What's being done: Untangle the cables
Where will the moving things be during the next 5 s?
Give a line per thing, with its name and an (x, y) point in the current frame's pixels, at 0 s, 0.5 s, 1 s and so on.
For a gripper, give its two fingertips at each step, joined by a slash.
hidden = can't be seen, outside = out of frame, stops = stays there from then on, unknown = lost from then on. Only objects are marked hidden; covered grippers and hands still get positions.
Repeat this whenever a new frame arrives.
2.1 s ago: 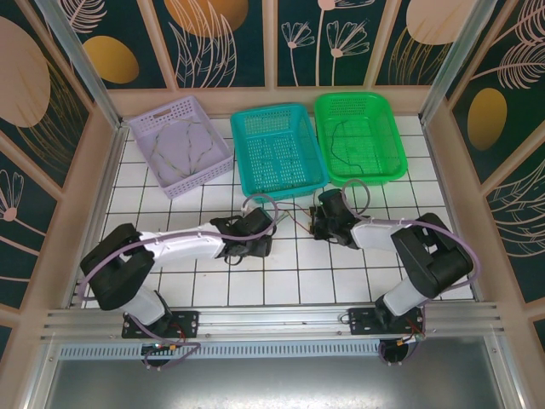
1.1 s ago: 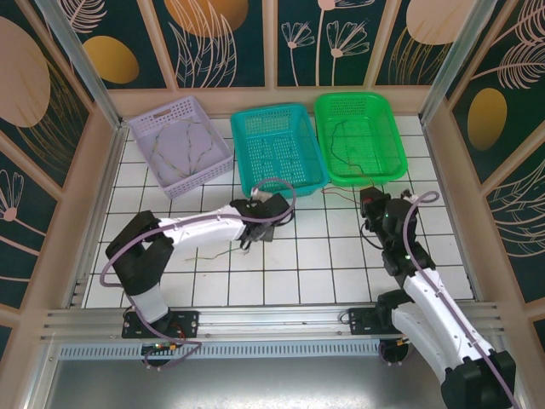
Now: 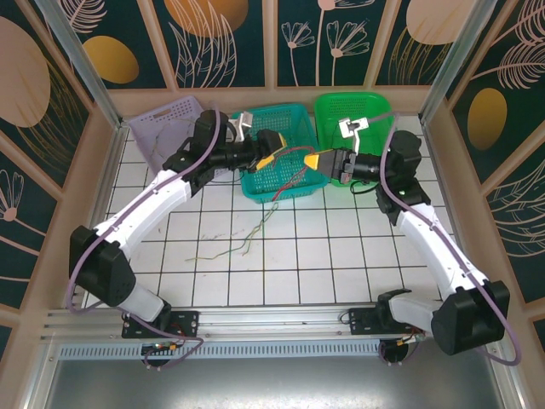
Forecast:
red and black cable: (294, 167) (284, 164) (290, 152) (302, 131) (306, 112) (296, 118) (282, 130) (269, 143) (262, 159) (270, 154) (267, 170)
robot's left gripper: (272, 156)/(284, 144) (292, 164)/(303, 152) (286, 162)/(286, 162) (266, 173)/(266, 173) (247, 138)/(256, 120) (252, 112)/(259, 87) (258, 93)/(258, 92) (274, 83)/(275, 83) (221, 43)/(249, 42) (193, 109)/(217, 101) (201, 186)/(219, 175)
robot's right gripper: (306, 159)/(306, 159) (296, 154)/(296, 154) (298, 146)/(298, 146) (323, 115)/(323, 114) (319, 99)/(319, 99) (303, 112)/(303, 112) (289, 122)/(289, 122) (263, 139)/(264, 139) (270, 154)/(271, 154) (279, 135)/(279, 135) (273, 141)/(284, 145)

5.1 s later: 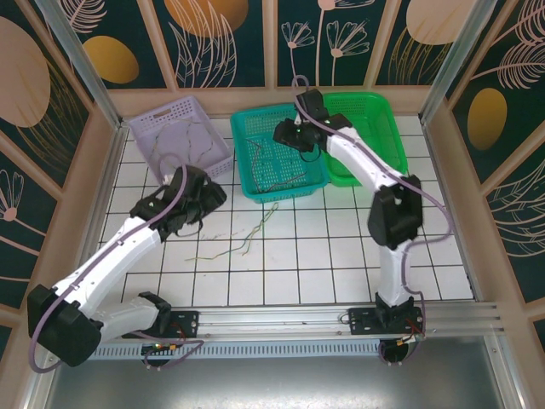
yellow and green cable: (244, 239) (244, 239) (244, 239) (247, 236) (255, 230) (260, 213) (278, 192) (275, 161) (272, 130) (290, 132) (298, 130)
robot's left gripper: (202, 206)/(219, 194) (208, 243)/(216, 233) (209, 242)/(216, 234) (208, 241)/(215, 233) (208, 237)/(218, 228) (220, 228)/(230, 210) (241, 196)/(241, 195) (213, 102)/(213, 101) (198, 88)/(198, 87) (258, 151)/(258, 151) (260, 158)/(260, 158)
robot's right gripper: (277, 137)/(289, 142) (259, 223)/(271, 227) (246, 240)/(254, 245) (251, 243)/(251, 243) (255, 234)/(255, 234) (263, 215)/(263, 215) (276, 199)/(276, 199) (306, 193)/(306, 193) (327, 174)/(327, 174) (305, 154)/(306, 154) (283, 136)/(296, 137)

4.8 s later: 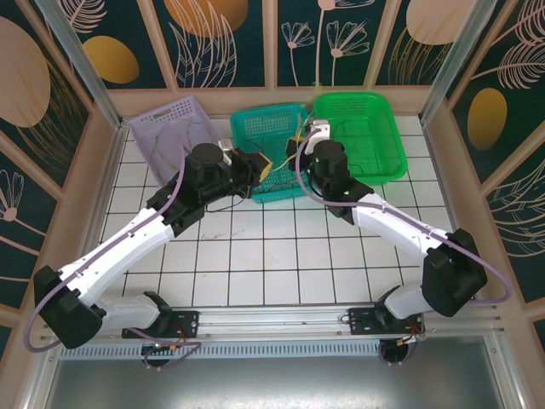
yellow and green cable: (300, 133) (295, 125) (301, 126) (307, 134) (306, 169) (304, 194) (297, 192) (293, 186) (290, 166) (284, 160) (279, 158)
robot's left gripper: (270, 162)/(270, 162) (247, 142)/(247, 141) (253, 139)/(253, 138) (257, 147)/(258, 147) (245, 151)/(254, 137) (258, 112)/(265, 98) (293, 131)/(298, 112) (295, 117)/(295, 117) (261, 126)/(261, 126) (242, 121)/(242, 121) (229, 99)/(231, 98)
robot's right gripper: (292, 139)/(295, 139) (300, 152)/(314, 154) (314, 135)/(327, 146) (312, 109)/(316, 120) (311, 113)/(311, 114) (299, 143)/(299, 143) (280, 147)/(280, 147) (276, 149)/(276, 148) (295, 137)/(295, 137) (290, 137)/(290, 136) (266, 139)/(267, 138)

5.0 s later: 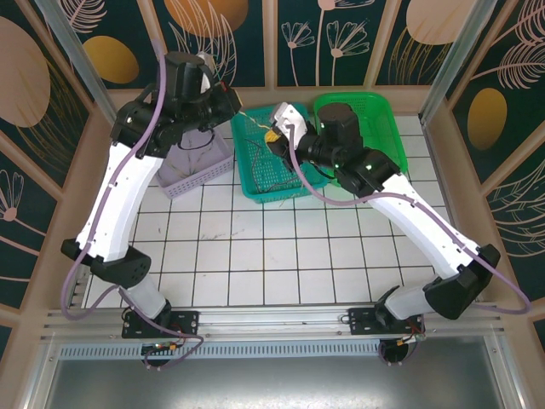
yellow and green cable: (279, 158) (274, 162) (250, 112) (226, 125) (210, 140) (205, 124) (206, 128) (200, 141) (195, 152) stops
robot's left gripper: (231, 98)/(231, 98) (152, 92)/(172, 75) (223, 176)/(226, 153) (207, 156)/(207, 155) (180, 157)/(182, 155) (181, 170)/(187, 148) (193, 161)/(192, 155) (183, 156)/(183, 156) (169, 167)/(169, 167) (153, 158)/(153, 158) (150, 146)/(150, 146)
robot's right gripper: (268, 138)/(269, 137) (268, 139)/(269, 138) (254, 94)/(255, 94) (231, 98)/(232, 98) (211, 122)/(212, 122) (208, 97)/(209, 97) (208, 94)/(209, 95) (204, 114)/(205, 114) (202, 140)/(202, 141) (199, 142)/(212, 146) (207, 111)/(222, 116)

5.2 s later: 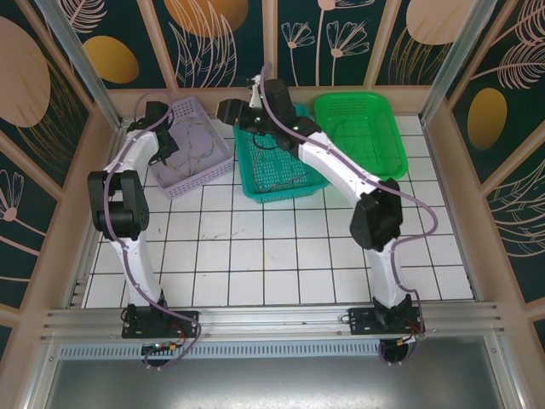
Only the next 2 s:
robot's left gripper: (159, 155)/(159, 154) (150, 151)/(170, 143) (113, 119)/(141, 98) (101, 189)/(124, 163) (133, 211)/(163, 200)
robot's right gripper: (218, 111)/(233, 116) (229, 121)/(245, 126) (262, 124)/(286, 129) (388, 166)/(421, 180) (379, 204)/(408, 215)

